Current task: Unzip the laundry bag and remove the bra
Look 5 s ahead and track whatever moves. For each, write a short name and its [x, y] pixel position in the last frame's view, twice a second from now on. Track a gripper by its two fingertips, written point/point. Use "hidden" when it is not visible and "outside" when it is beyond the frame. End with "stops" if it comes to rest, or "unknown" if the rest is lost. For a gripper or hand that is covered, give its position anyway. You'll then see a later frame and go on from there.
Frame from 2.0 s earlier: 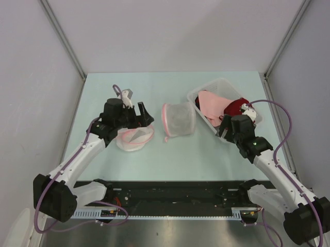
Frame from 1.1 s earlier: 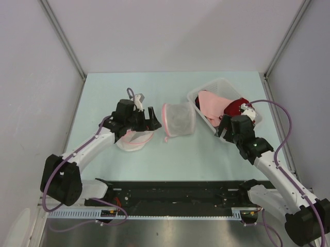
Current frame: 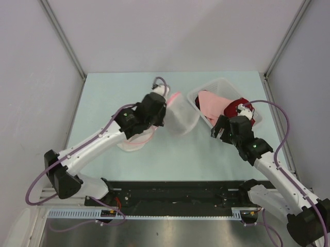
white mesh laundry bag with pink zipper: [181, 115] [183, 140] [183, 140] [183, 140] [179, 132] [180, 131] [180, 131] [180, 130] [174, 131] [160, 129] [157, 133]
robot's left gripper: [161, 116]/[163, 116] [151, 116]/[169, 122] [134, 119]/[152, 119] [136, 121]/[154, 120] [136, 127]/[152, 125] [154, 143]/[165, 137] [161, 137]/[167, 131] [161, 137]/[165, 130] [161, 127]/[161, 127] [154, 123]/[154, 123] [152, 129]/[152, 129]
robot's right gripper: [212, 130]/[229, 135] [213, 128]/[229, 133] [182, 132]/[199, 133] [178, 124]/[193, 132] [176, 123]/[176, 123] [179, 124]/[179, 124] [175, 122]/[175, 122] [174, 122]/[174, 122] [177, 123]/[177, 123] [183, 121]/[191, 121] [156, 133]/[162, 131]

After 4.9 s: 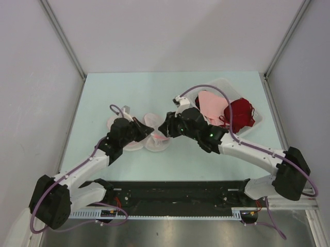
white mesh laundry bag with pink zipper: [157, 133] [157, 133] [156, 133] [156, 133] [158, 133] [164, 132] [168, 132] [167, 132] [171, 131] [178, 129] [179, 128]
robot's left gripper: [153, 129]/[153, 129] [152, 129]/[152, 129] [151, 129]/[151, 129] [151, 130]/[151, 130] [154, 128]/[154, 128] [163, 122]/[164, 122] [150, 119]/[164, 116] [156, 142]/[166, 134] [166, 138]/[166, 138] [170, 128]/[177, 126] [157, 123]/[170, 120]
robot's right gripper: [159, 128]/[164, 126] [152, 139]/[158, 137] [152, 135]/[154, 134] [153, 135]/[153, 135] [172, 140]/[172, 140] [179, 138]/[179, 138] [176, 139]/[176, 139] [174, 139]/[174, 139] [179, 138]/[179, 138] [190, 140]/[190, 140] [187, 140]/[187, 140]

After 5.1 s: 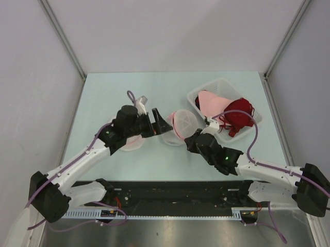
white mesh laundry bag with pink zipper: [179, 128] [179, 127] [179, 130] [179, 133] [179, 133] [179, 133] [181, 131] [182, 131] [183, 132] stops
robot's left gripper: [159, 131]/[172, 128] [170, 137]/[180, 132] [171, 128]/[171, 128] [167, 122]/[180, 119] [162, 134]/[174, 131] [176, 137]/[178, 136] [173, 128]/[173, 128] [165, 120]/[179, 117] [166, 138]/[179, 136] [176, 136]/[181, 135] [173, 128]/[173, 128]
robot's right gripper: [186, 139]/[186, 139] [185, 139]/[185, 139] [195, 137]/[195, 137] [186, 144]/[186, 144] [187, 141]/[187, 141] [187, 142]/[187, 142] [207, 137]/[207, 137] [192, 146]/[192, 146] [192, 142]/[192, 142] [193, 143]/[193, 143] [207, 139]/[207, 139]

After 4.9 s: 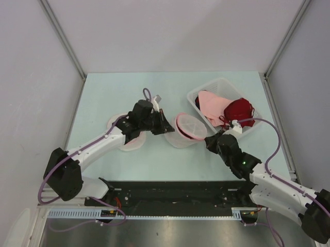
white mesh laundry bag with pink zipper: [186, 131] [182, 135] [182, 135] [180, 134] [179, 133] [180, 133] [181, 134] [181, 133] [170, 134] stops
black bra: [186, 132] hidden hidden [179, 134] [180, 134] [179, 134] [181, 135] [181, 135] [172, 136] stops
robot's left gripper: [174, 130]/[174, 130] [172, 129]/[172, 129] [163, 132]/[173, 130] [165, 131]/[176, 131] [174, 116]/[184, 118] [170, 128]/[180, 129] [164, 118]/[176, 120] [169, 128]/[169, 128] [153, 141]/[166, 142] [150, 110]/[165, 111] [158, 106]/[169, 104]
robot's right gripper: [206, 139]/[206, 139] [197, 140]/[209, 143] [180, 140]/[194, 137] [190, 135]/[190, 135] [193, 131]/[193, 131] [192, 131]/[192, 131] [193, 134]/[193, 134] [192, 133]/[192, 133] [175, 119]/[175, 119] [174, 125]/[174, 125] [174, 128]/[174, 128]

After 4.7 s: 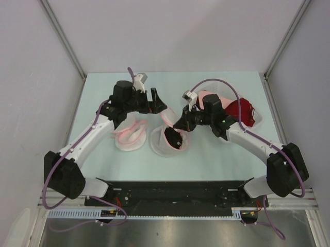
white mesh laundry bag with pink zipper: [169, 135] [168, 133] [167, 131] [163, 129] [163, 129] [160, 123] [162, 125] stops
black bra: [173, 138] [171, 136] [170, 135] [165, 132] [165, 133] [160, 131] [173, 117] [206, 88] [219, 90] [220, 94] [220, 95]
robot's left gripper: [152, 106]/[166, 106] [164, 107]/[165, 107] [156, 95]/[156, 95] [157, 99]/[157, 99] [155, 100]/[155, 100] [147, 101]/[147, 101] [143, 103]/[143, 103] [143, 104]/[143, 104] [141, 105]/[141, 105] stops
robot's right gripper: [174, 126]/[174, 126] [175, 129]/[175, 129] [178, 124]/[189, 119] [167, 131]/[177, 129] [170, 135]/[170, 135] [170, 126]/[170, 126] [182, 112]/[182, 112] [218, 87]/[218, 87] [231, 86]/[231, 86] [222, 90]/[235, 97] [195, 91]/[212, 93]

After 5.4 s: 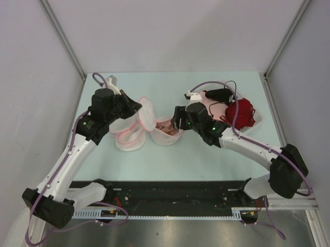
white mesh laundry bag with pink zipper: [162, 125] [162, 125] [161, 127] [164, 128] [163, 134] [164, 138] [164, 140] [164, 140] [164, 139] [154, 116] [146, 102]
beige-pink bra: [168, 129] [167, 129] [167, 130] [170, 129] [159, 127] [176, 107] [197, 93] [212, 102] [216, 105] stops
robot's left gripper: [140, 105]/[140, 105] [140, 105]/[140, 105] [140, 108]/[140, 108] [139, 109]/[139, 109] [139, 112]/[139, 112] [138, 114]/[138, 114] [138, 114]/[138, 114] [138, 114]/[138, 114] [140, 113]/[140, 113] [144, 98]/[144, 98] [124, 79]/[140, 74]
robot's right gripper: [172, 120]/[183, 119] [166, 127]/[174, 126] [168, 131]/[168, 131] [163, 117]/[163, 117] [156, 118]/[156, 118] [169, 85]/[169, 85] [208, 57]/[208, 57] [213, 89]/[213, 89] [211, 97]/[220, 100] [207, 95]/[223, 99] [221, 104]/[239, 108]

